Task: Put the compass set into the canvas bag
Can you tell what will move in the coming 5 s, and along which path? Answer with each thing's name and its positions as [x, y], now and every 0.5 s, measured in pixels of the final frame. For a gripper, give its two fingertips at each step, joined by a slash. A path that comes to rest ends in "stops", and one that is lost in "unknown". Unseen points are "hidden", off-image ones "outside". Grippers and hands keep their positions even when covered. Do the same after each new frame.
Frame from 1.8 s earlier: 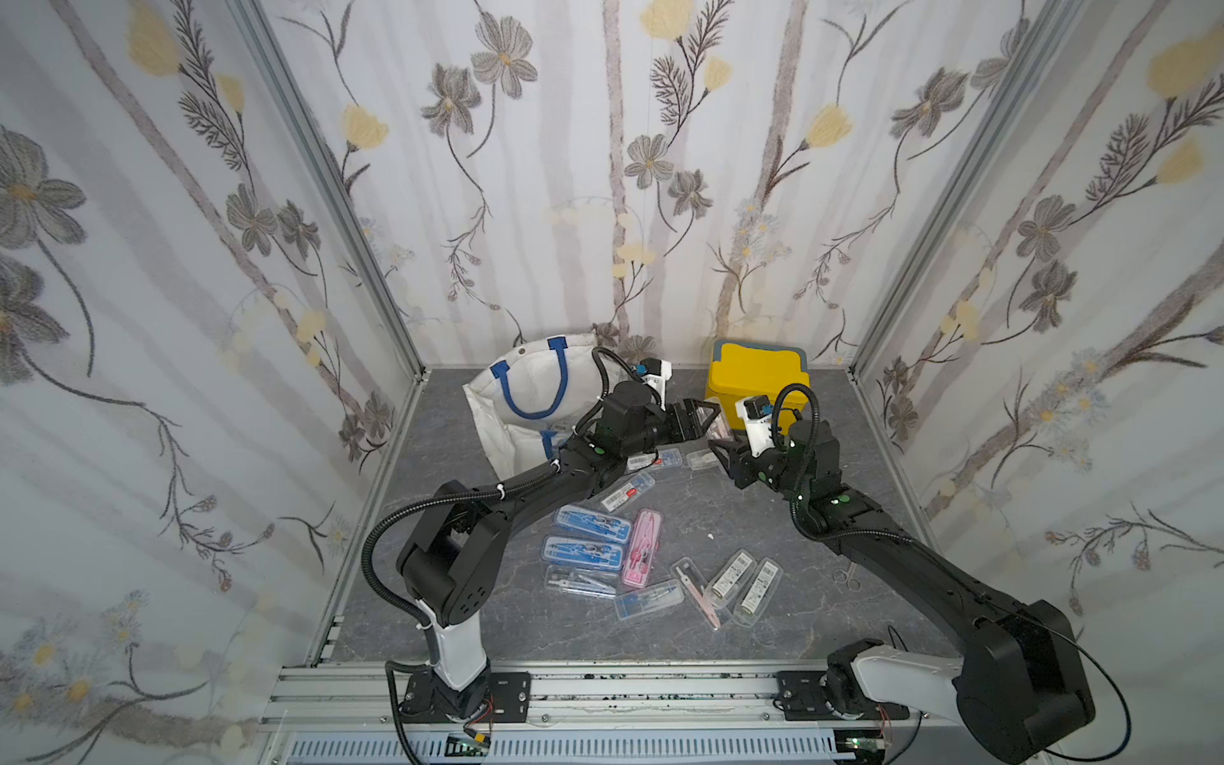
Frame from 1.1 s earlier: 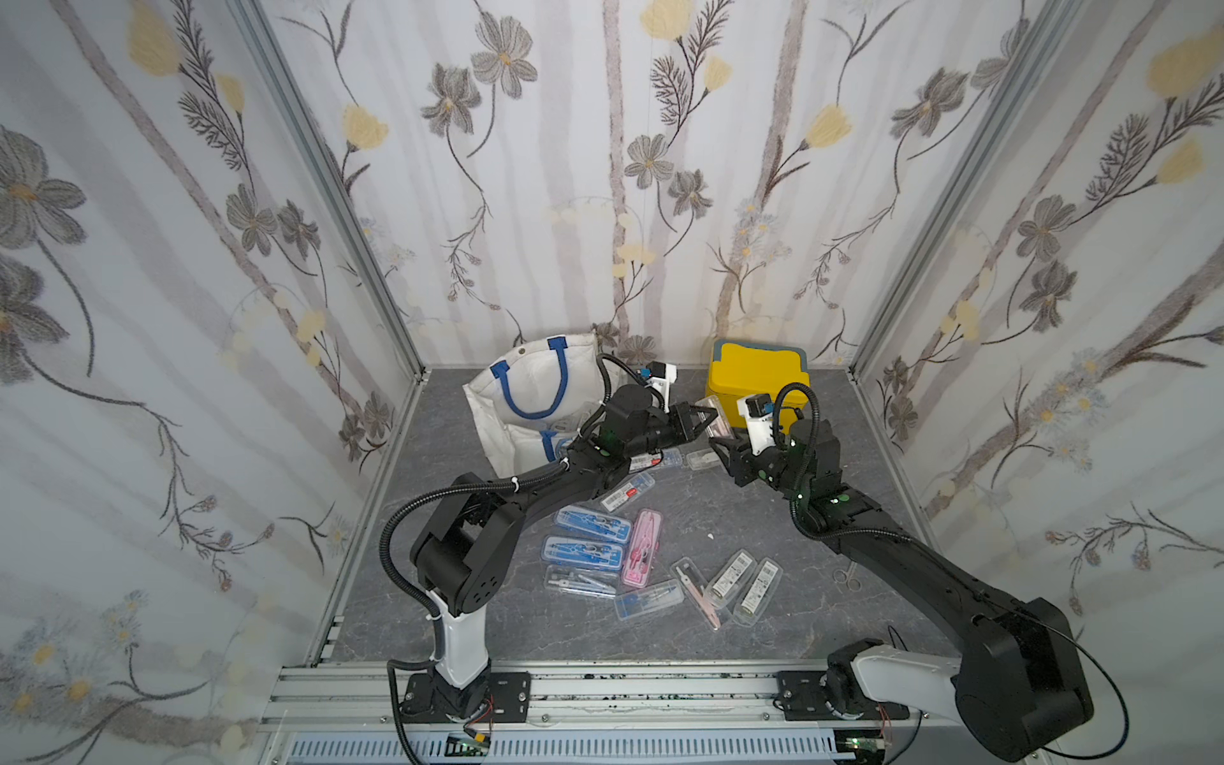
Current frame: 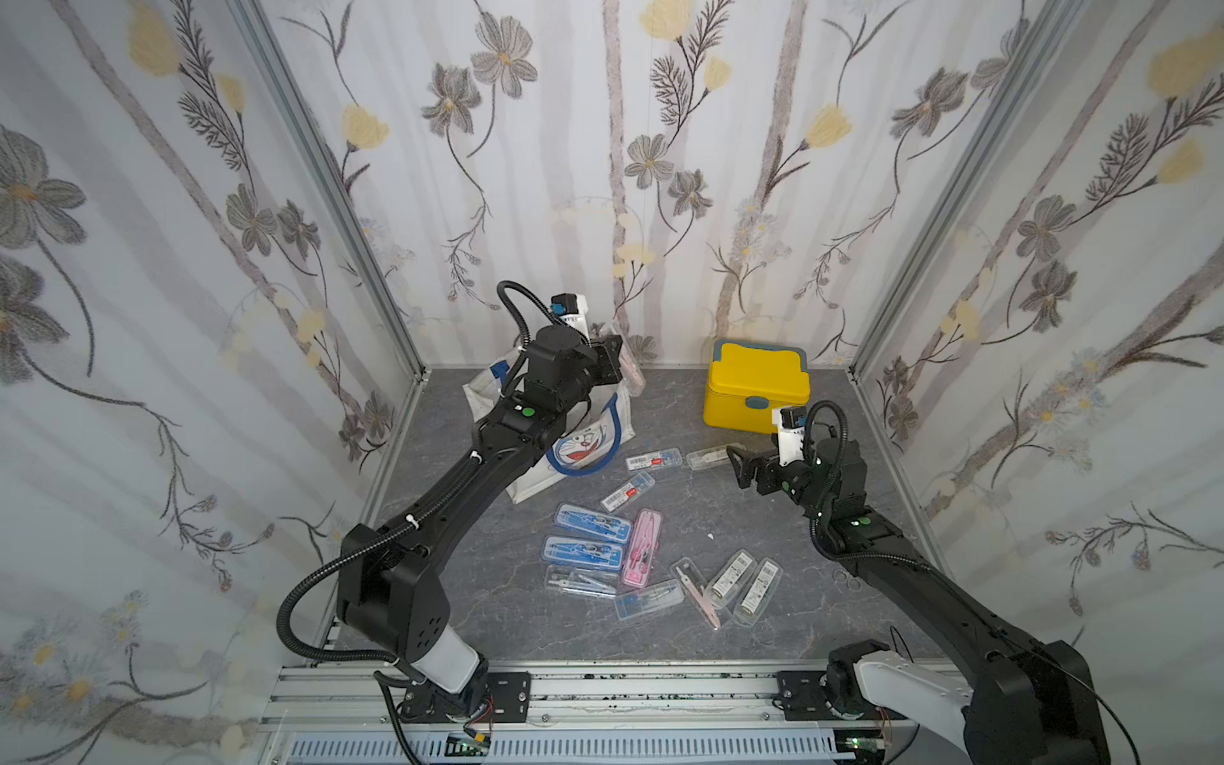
left gripper: [622, 340]/[620, 356] [566, 367]/[566, 379] [572, 392]/[568, 404] [576, 400]/[568, 413] [589, 382]/[586, 404] [614, 381]/[612, 411] [658, 408]/[650, 441] [687, 429]/[674, 461] stops
right gripper: [727, 449]/[746, 453] [725, 449]/[744, 453] [727, 451]/[746, 453] [727, 453]/[746, 455] [734, 457]/[752, 456] [747, 472]/[764, 467] [758, 511]/[774, 499] [753, 553]/[772, 534] [753, 569]/[773, 552] [752, 569]/[768, 561] [750, 566]/[765, 562]

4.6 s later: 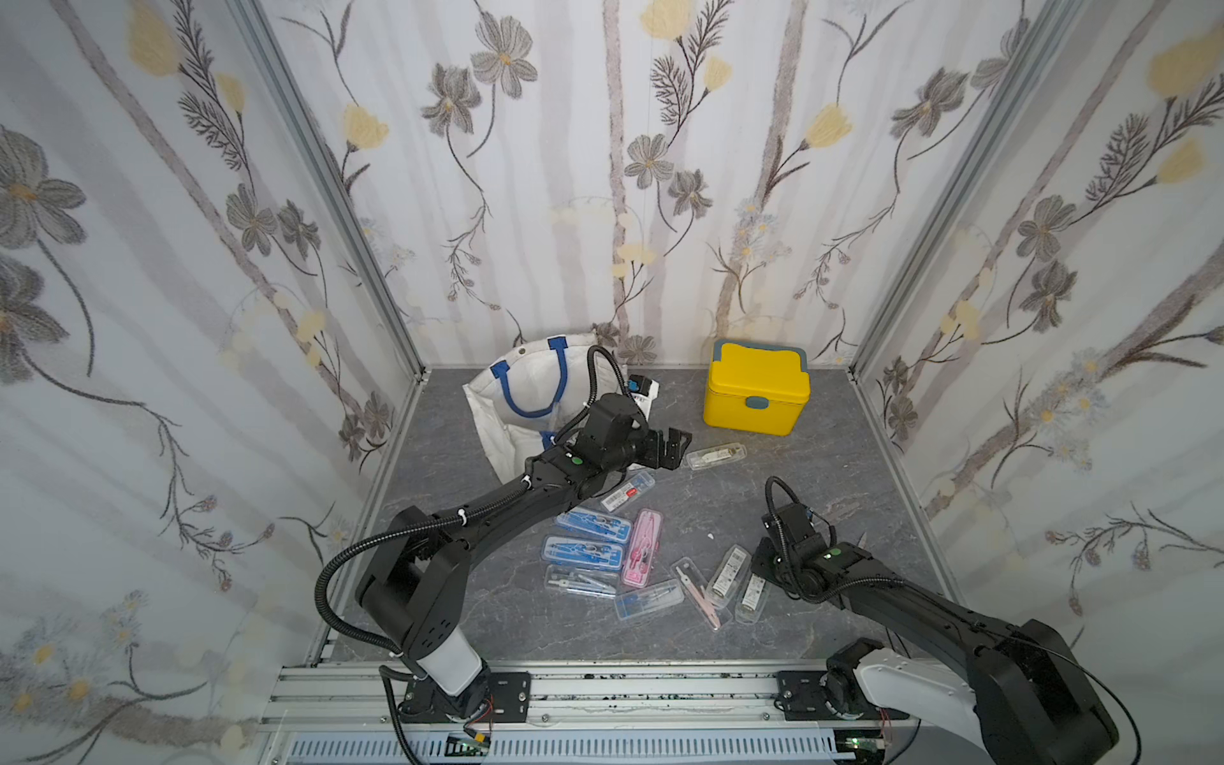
clear compass case with white label: [753, 589] [753, 588] [752, 587] [752, 585] [755, 577] [754, 563] [736, 527] [732, 520] [732, 520] [732, 521] [733, 503]
right gripper: [752, 568]/[767, 562] [750, 566]/[765, 562] [748, 564]/[763, 562] [746, 562]/[761, 562] [748, 552]/[764, 553] [749, 537]/[766, 537] [746, 507]/[762, 499] [718, 498]/[737, 490] [705, 517]/[726, 505] [711, 521]/[727, 507] [718, 498]/[733, 490]

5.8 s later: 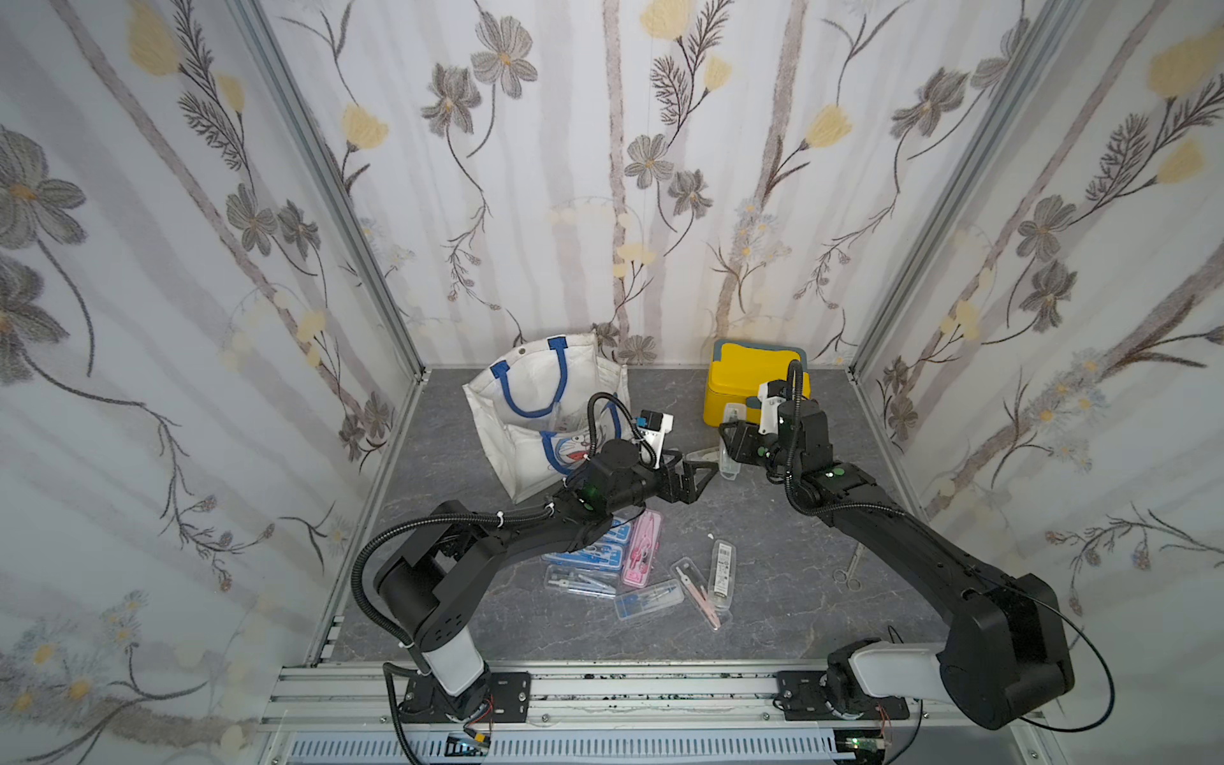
left gripper: [717, 465]/[694, 499] [728, 452]/[706, 485] [734, 443]/[713, 476] [731, 441]/[713, 469] [709, 435]/[696, 453] [659, 423]/[648, 438] [609, 411]/[601, 424] [586, 402]/[579, 416] [602, 397]/[596, 419] [618, 393]/[613, 423] [669, 421]/[654, 459]
right gripper: [721, 434]/[738, 432] [721, 426]/[738, 425] [720, 420]/[738, 421] [720, 418]/[744, 420] [723, 420]/[752, 422] [727, 429]/[753, 430] [732, 438]/[755, 437] [731, 453]/[752, 451] [723, 477]/[743, 473] [715, 500]/[734, 495] [708, 534]/[731, 530]

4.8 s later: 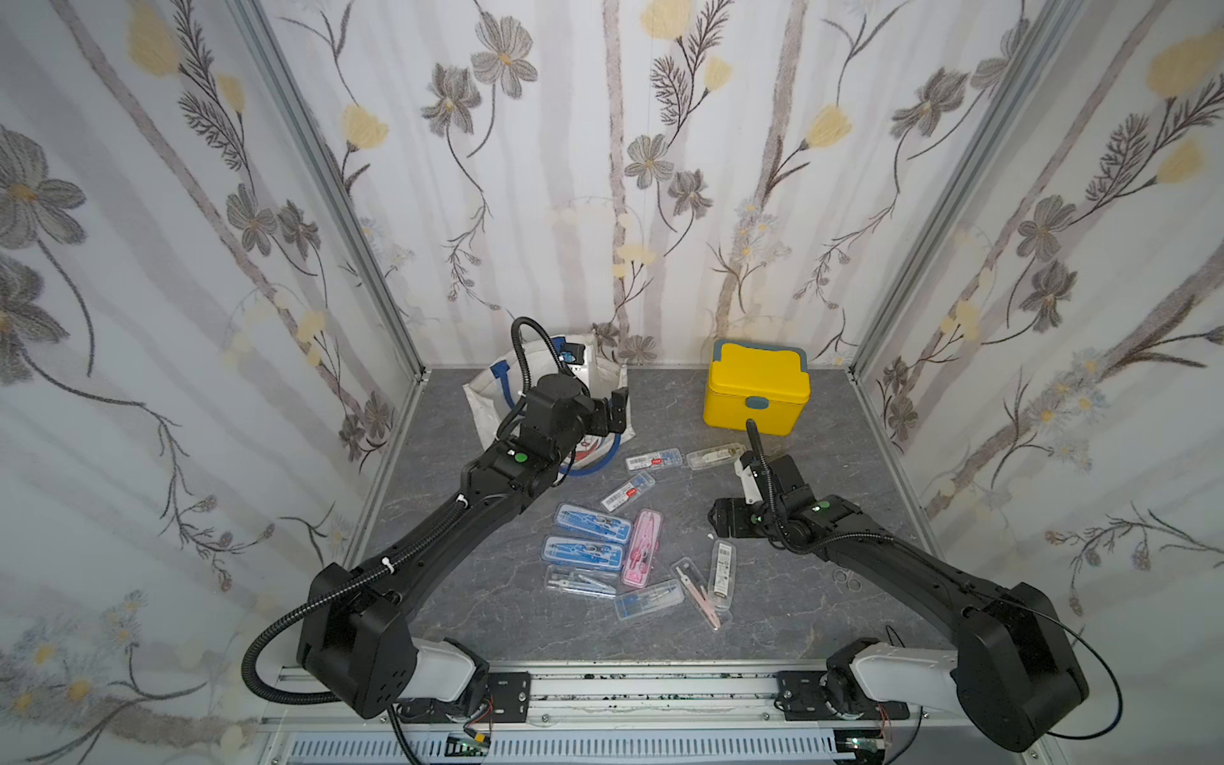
clear compass case with white label: [721, 574] [721, 574] [722, 573] [729, 566] [737, 530] [743, 491] [748, 452] [752, 429] [753, 430] [755, 430] [736, 413]
left gripper: [627, 390]/[624, 425] [684, 431]/[665, 470] [704, 446]/[679, 484] [703, 447]/[681, 483] [703, 444]/[682, 482] [725, 447]/[706, 484] [748, 450]/[730, 486] [761, 450]/[744, 484] [759, 446]/[744, 476] [755, 446]/[746, 463] [740, 428]/[732, 442]
right gripper: [710, 514]/[729, 509] [706, 548]/[731, 545] [706, 567]/[731, 565] [716, 556]/[734, 556] [726, 521]/[743, 521] [734, 484]/[751, 483] [741, 447]/[758, 445] [746, 425]/[764, 423] [746, 425]/[765, 425] [746, 425]/[769, 425] [752, 419]/[777, 425]

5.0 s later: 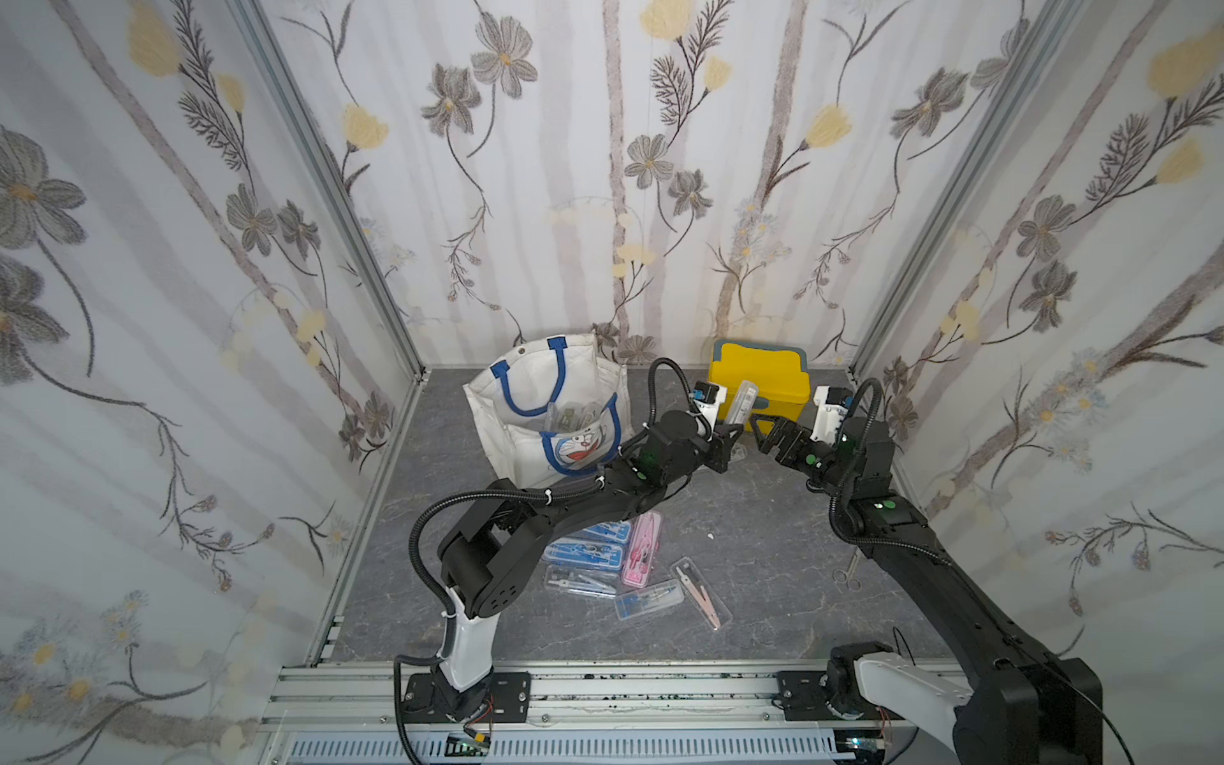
clear compass case with white label: [736, 413] [655, 370] hidden hidden hidden hidden hidden hidden hidden hidden hidden
left gripper: [740, 428]/[732, 442] [665, 390]/[661, 404] [599, 384]/[594, 397] [579, 397]/[572, 410] [584, 401]/[572, 417] [593, 392]/[576, 416] [615, 379]/[604, 413] [680, 417]/[662, 454] [706, 430]/[692, 465] [700, 429]/[690, 463] [694, 427]/[687, 462]
right gripper: [752, 419]/[777, 425] [771, 432]/[789, 441] [771, 442]/[788, 450] [766, 447]/[783, 453] [765, 448]/[782, 453] [759, 451]/[777, 456] [727, 475]/[749, 477] [694, 527]/[723, 520] [688, 579]/[713, 568] [693, 594]/[713, 585] [696, 592]/[713, 584]

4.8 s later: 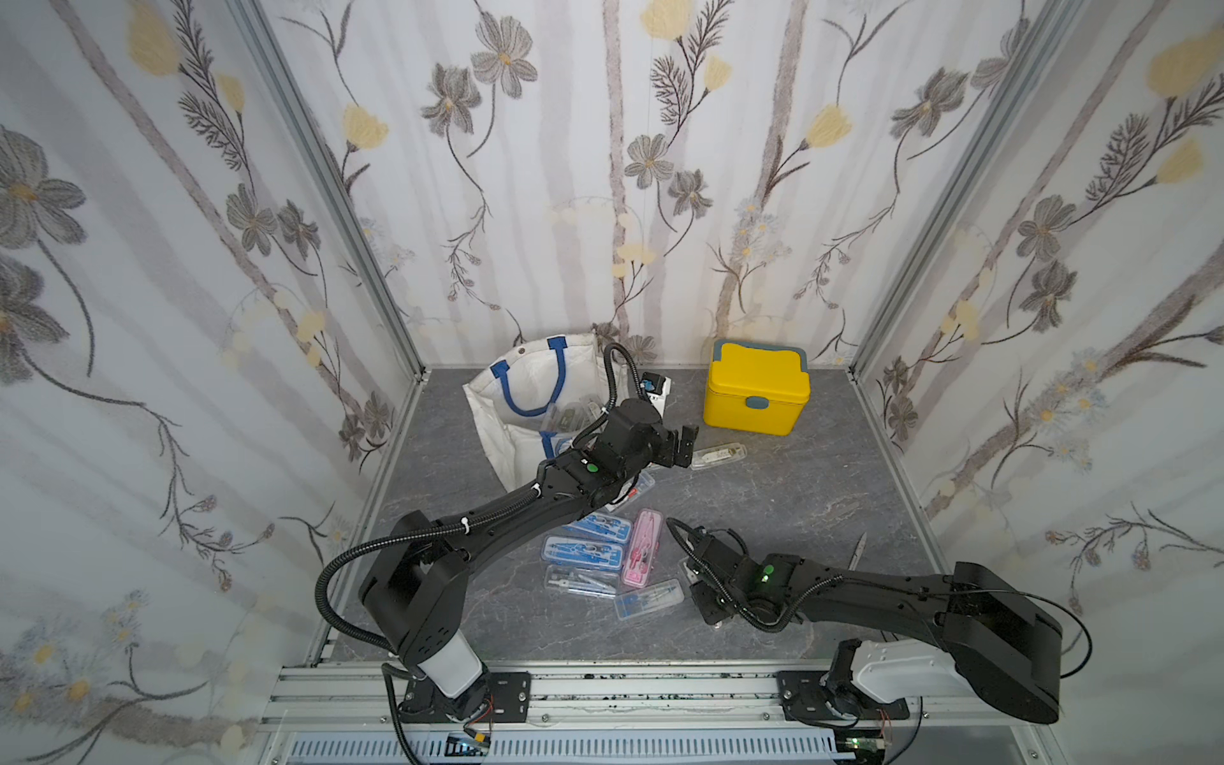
clear case with pink compass: [702, 593] [702, 564] [708, 495] [709, 476] [706, 462] [703, 455] [692, 436] [643, 392] hidden hidden hidden
left gripper: [696, 428]/[688, 463] [692, 426]/[684, 461] [696, 428]/[687, 463] [717, 435]/[699, 468] [720, 433]/[702, 465] [715, 430]/[701, 454] [702, 413]/[693, 430] [652, 372]/[646, 387] [589, 371]/[583, 386] [581, 400]/[574, 413] [591, 400]/[572, 417]
right gripper: [696, 602]/[713, 595] [696, 575]/[713, 569] [698, 505]/[717, 503] [699, 487]/[717, 484] [699, 473]/[716, 469] [697, 466]/[716, 462] [701, 456]/[727, 456] [713, 452]/[741, 458] stops

